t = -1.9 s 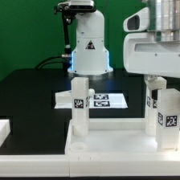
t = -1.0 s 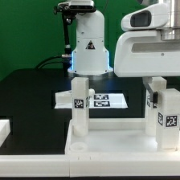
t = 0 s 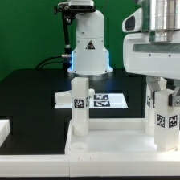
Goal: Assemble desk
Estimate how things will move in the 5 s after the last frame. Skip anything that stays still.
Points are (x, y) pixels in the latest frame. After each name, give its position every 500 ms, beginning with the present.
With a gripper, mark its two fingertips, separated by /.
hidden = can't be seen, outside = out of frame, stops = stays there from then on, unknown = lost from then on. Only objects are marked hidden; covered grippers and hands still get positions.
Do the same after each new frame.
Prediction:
gripper: (161, 102)/(173, 104) (167, 100)/(172, 105) (160, 99)/outside (155, 101)/outside (165, 102)/outside (169, 102)/(178, 106) (174, 103)/(178, 107) (164, 101)/outside (156, 103)/outside (162, 104)/outside (166, 104)/outside

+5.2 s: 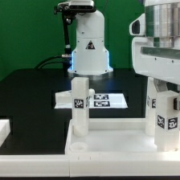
white desk leg: (168, 122) (169, 121) (161, 121) stops
white desk top: (125, 141) (125, 141) (118, 139) stops
gripper: (168, 104)/(178, 108) (173, 104)/(177, 109) (176, 107)/(174, 111) (178, 83)/(178, 89) (178, 83)/(178, 88) (143, 65)/(151, 64) (138, 64)/(159, 60) (88, 57)/(112, 52) (83, 61)/(106, 58) (59, 55)/(76, 54) (55, 59)/(70, 60)

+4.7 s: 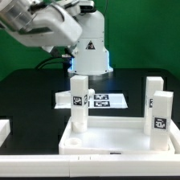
white desk leg: (74, 96) (74, 96) (74, 96) (74, 96) (74, 96) (74, 96) (73, 96) (71, 87) (62, 78) (44, 72) (32, 74)
gripper: (57, 56)/(74, 56) (51, 67)/(63, 69) (52, 71)/(65, 74) (52, 78)/(63, 83) (54, 83)/(64, 90) (57, 90)/(67, 98) (59, 92)/(65, 97) (58, 85)/(62, 89) (45, 66)/(51, 67) (28, 59)/(35, 58) (26, 60)/(36, 59)

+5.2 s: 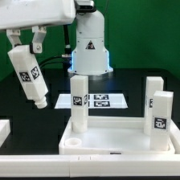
white desk leg: (28, 76) (60, 79) (64, 87) (69, 95) (73, 104) (73, 109) (74, 112) (71, 115) stops
gripper: (22, 53)/(33, 53) (55, 54)/(68, 53) (63, 68)/(78, 69) (65, 70)/(79, 71) (69, 79)/(84, 80) (67, 84)/(82, 85) (69, 87)/(84, 88) (65, 89)/(89, 92) (60, 89)/(94, 93) (54, 84)/(87, 86) (53, 85)/(87, 87)

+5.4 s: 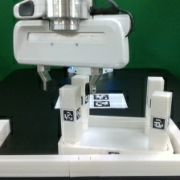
white desk leg: (160, 121) (161, 121) (162, 120) (163, 114) (159, 109) (159, 109) (159, 109) (160, 112) (160, 114) (160, 117) (159, 117)
white desk leg: (71, 115) (72, 115) (74, 116) (77, 118) (80, 119) (80, 119) (80, 119) (78, 119) (77, 120) (75, 120) (71, 120)
white desk top: (117, 138) (117, 138) (118, 138) (117, 136) (112, 134) (112, 134) (112, 134) (113, 135) (114, 136) (114, 138) (114, 138)
white desk leg: (81, 100) (81, 100) (79, 101) (72, 103) (68, 105) (68, 105) (68, 105) (69, 105) (70, 104) (71, 104) (71, 104)
white desk leg: (154, 104) (154, 104) (153, 103) (144, 99) (134, 96) (134, 96) (134, 96) (137, 98) (140, 99) (143, 101) (144, 101)
gripper: (53, 92)/(87, 95) (59, 96)/(86, 99) (66, 97)/(78, 99) (74, 100)/(78, 103) (80, 101)/(79, 104) (75, 100)/(97, 106) (68, 101)/(103, 103) (75, 102)/(93, 104) (84, 103)/(88, 107) (83, 103)/(83, 107) (71, 102)/(93, 108)

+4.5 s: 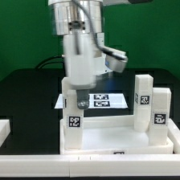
white desk leg: (160, 117) (159, 117) (159, 117) (161, 118) (164, 119) (167, 120) (167, 121) (167, 121) (167, 121) (167, 121) (166, 121)
white desk top: (114, 138) (114, 138) (114, 138) (116, 138) (119, 139) (123, 140) stops
white desk leg: (71, 104) (71, 104) (71, 104) (73, 104) (75, 104) (79, 104) stops
white desk leg: (143, 101) (144, 101) (144, 101) (146, 101) (149, 102) (153, 103) (155, 103) stops
gripper: (83, 103)/(83, 107) (71, 102)/(93, 108) (56, 101)/(91, 103) (61, 102)/(83, 104) (76, 102)/(79, 105) (78, 101)/(75, 105) (83, 100)/(76, 106) (78, 100)/(89, 107) (64, 103)/(92, 108) (76, 104)/(85, 108) (85, 104)/(82, 109)

